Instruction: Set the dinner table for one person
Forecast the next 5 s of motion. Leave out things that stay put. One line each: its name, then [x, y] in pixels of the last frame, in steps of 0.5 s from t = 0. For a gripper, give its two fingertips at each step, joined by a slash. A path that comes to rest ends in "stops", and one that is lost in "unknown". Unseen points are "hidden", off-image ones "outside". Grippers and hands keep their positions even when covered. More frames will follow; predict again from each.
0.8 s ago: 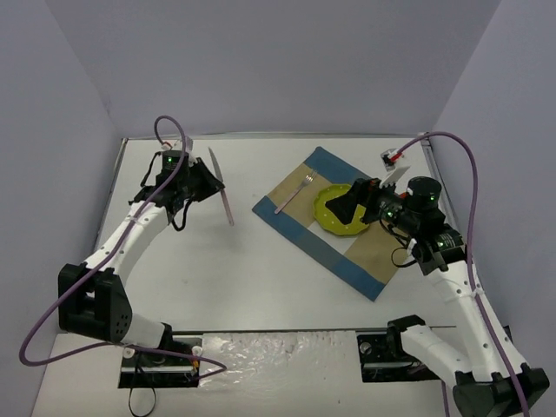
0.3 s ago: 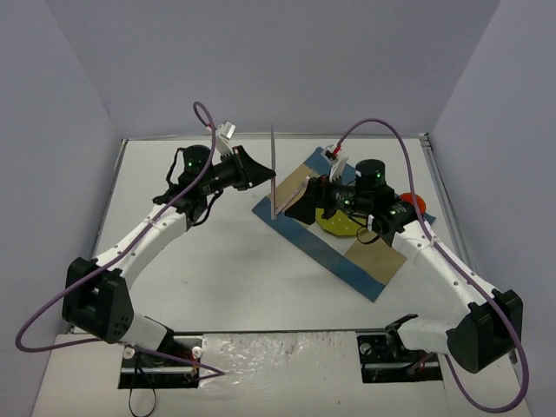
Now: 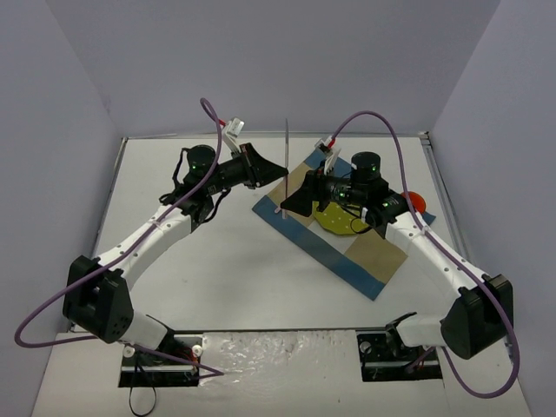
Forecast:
knife with pink handle: [286, 171] [288, 169] [290, 168] [299, 172] [334, 189] hidden [381, 246] [376, 249] [370, 252] [374, 250] [375, 250]
robot's left gripper: [286, 170]/[288, 170] [289, 170]/[290, 170] [291, 169]/[292, 169] [287, 172]/[294, 175] [254, 182]/[279, 185] [188, 216]/[222, 216] [181, 225]/[215, 225] stops
robot's right gripper: [281, 205]/[292, 196] [279, 203]/[285, 195] [284, 198]/[285, 195] [289, 199]/[291, 196] [322, 208]/[326, 208] [357, 247]/[361, 249] [371, 256]/[375, 258] [358, 258]/[361, 260] [358, 262]/[361, 265] [363, 262]/[366, 265] [362, 258]/[370, 263]

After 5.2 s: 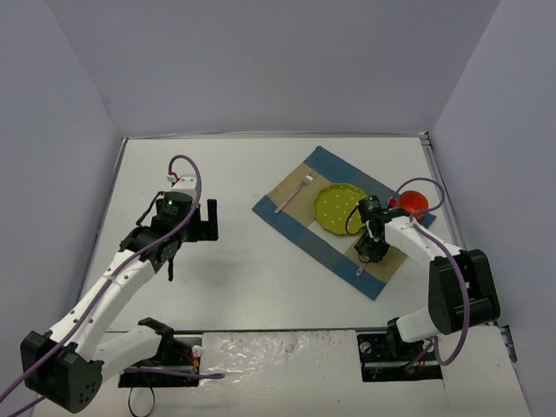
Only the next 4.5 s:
robot's left gripper: [179, 225]/[214, 226] [179, 225]/[214, 226] [179, 225]/[214, 226] [179, 225]/[214, 226] [179, 225]/[214, 226] [181, 226]/[215, 227] [161, 202]/[200, 201] [120, 217]/[163, 211] [117, 222]/[161, 216] [129, 214]/[171, 208]
robot's right gripper: [364, 255]/[370, 260] [367, 253]/[372, 257] [369, 254]/[372, 256] [369, 254]/[372, 256] [370, 254]/[373, 256] [371, 250]/[379, 256] [415, 184]/[442, 200] [479, 199]/[530, 222] [495, 227]/[546, 249] [493, 229]/[543, 249]

